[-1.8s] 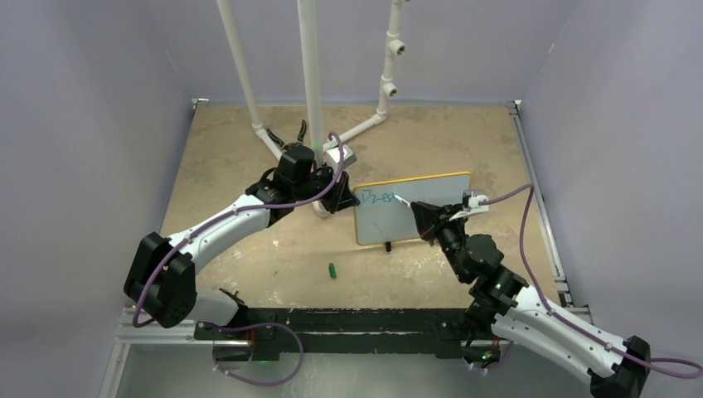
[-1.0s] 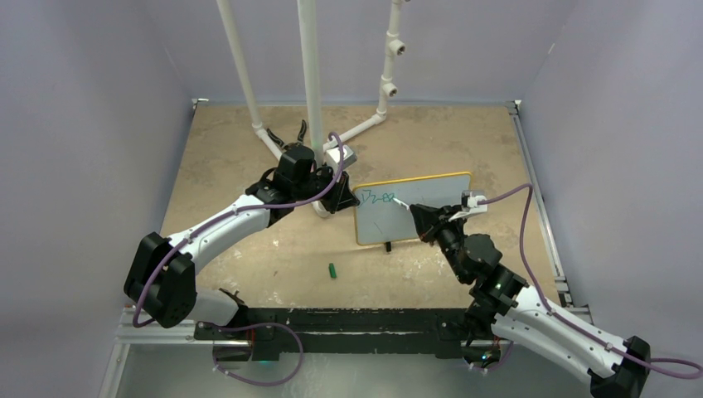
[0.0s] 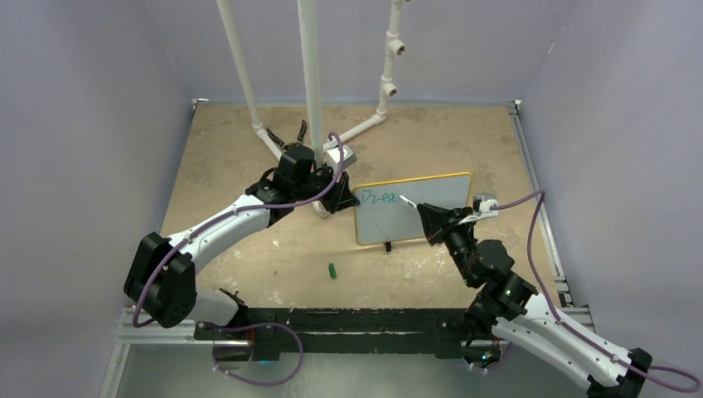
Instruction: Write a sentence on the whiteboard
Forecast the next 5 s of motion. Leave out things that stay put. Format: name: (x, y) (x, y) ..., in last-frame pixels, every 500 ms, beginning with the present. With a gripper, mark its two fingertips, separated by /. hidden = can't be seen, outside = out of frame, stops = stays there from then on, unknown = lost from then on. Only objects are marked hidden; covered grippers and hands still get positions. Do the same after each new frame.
white marker pen: (413, 203) (412, 203) (411, 205) (410, 206) (413, 204) (417, 204) (415, 206) (419, 203) (421, 204) (423, 205) (428, 203)
robot's right gripper: (420, 204)/(421, 203) (419, 200)/(421, 200) (417, 203)/(419, 203) (416, 206)/(418, 206) (419, 201)/(421, 201) (424, 203)/(426, 203) (422, 206)/(424, 207) (426, 200)/(427, 200) (428, 203)/(429, 204) (428, 206)/(430, 207) (435, 204)/(436, 204)

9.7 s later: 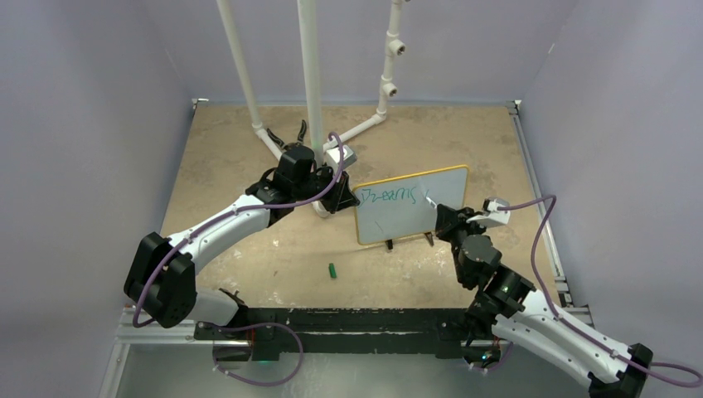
white marker pen: (435, 203) (435, 199) (439, 199) (438, 204) (443, 201) (445, 198) (449, 197) (446, 193) (442, 199) stops
robot's right gripper: (441, 204)/(443, 205) (442, 199)/(444, 200) (446, 198)/(448, 199) (445, 204)/(446, 205) (449, 203)/(450, 204) (451, 199)/(453, 200) (454, 198)/(456, 199) (453, 193)/(455, 194) (448, 200)/(449, 201) (449, 205)/(451, 206) (454, 199)/(456, 200)

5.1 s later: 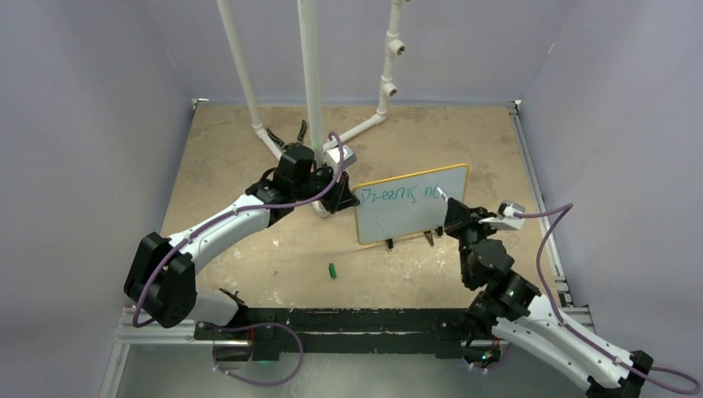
white marker pen: (446, 197) (442, 198) (444, 199) (448, 197) (447, 194) (445, 194) (446, 196) (449, 195) (454, 189) (461, 188) (471, 188)
robot's left gripper: (358, 199)/(359, 201) (358, 199)/(359, 201) (358, 199)/(359, 201) (358, 199)/(359, 201) (358, 199)/(359, 201) (358, 199)/(359, 201) (358, 199)/(359, 201) (357, 199)/(359, 201) (342, 191)/(356, 201) (378, 234)/(394, 241) (384, 249)/(400, 252)
robot's right gripper: (452, 198)/(454, 199) (448, 199)/(450, 199) (450, 199)/(451, 200) (453, 198)/(455, 199) (452, 195)/(454, 196) (449, 193)/(451, 194) (451, 197)/(453, 198) (454, 197)/(455, 198) (463, 190)/(464, 191) (468, 189)/(470, 190) (481, 192)/(483, 192)

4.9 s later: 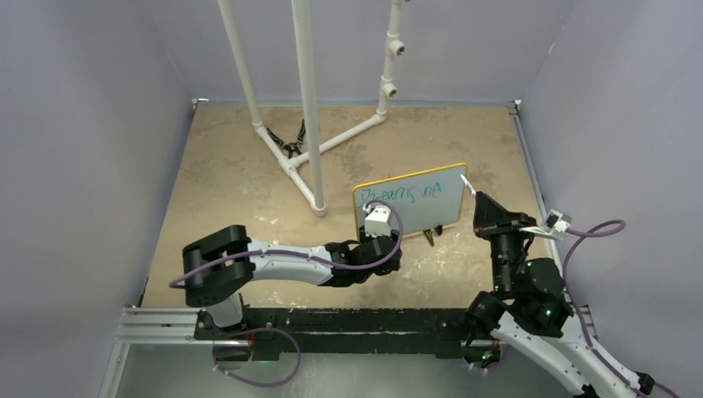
yellow-framed whiteboard: (410, 203) (409, 203) (406, 208) (402, 217) (402, 218) (403, 218) (404, 212) stops
white marker pen: (471, 188) (471, 188) (471, 188) (466, 190) (457, 191) (458, 189) (462, 188) (463, 188) (464, 192) (460, 200) (447, 205)
robot's left gripper: (384, 248)/(400, 251) (386, 247)/(398, 248) (374, 238)/(381, 239) (360, 238)/(367, 238) (373, 240)/(386, 246) (403, 264)/(409, 269) (421, 258)/(426, 261) (413, 256)/(425, 264) (418, 238)/(429, 252) (407, 152)/(419, 167) (418, 171)/(425, 187)
robot's right gripper: (481, 191)/(482, 192) (481, 192)/(483, 193) (481, 192)/(482, 193) (474, 193)/(476, 193) (465, 194)/(467, 194) (467, 192)/(468, 192) (471, 191)/(472, 191) (472, 191)/(474, 191) (473, 193)/(474, 194) (469, 201)/(471, 202) (452, 205)/(454, 206)

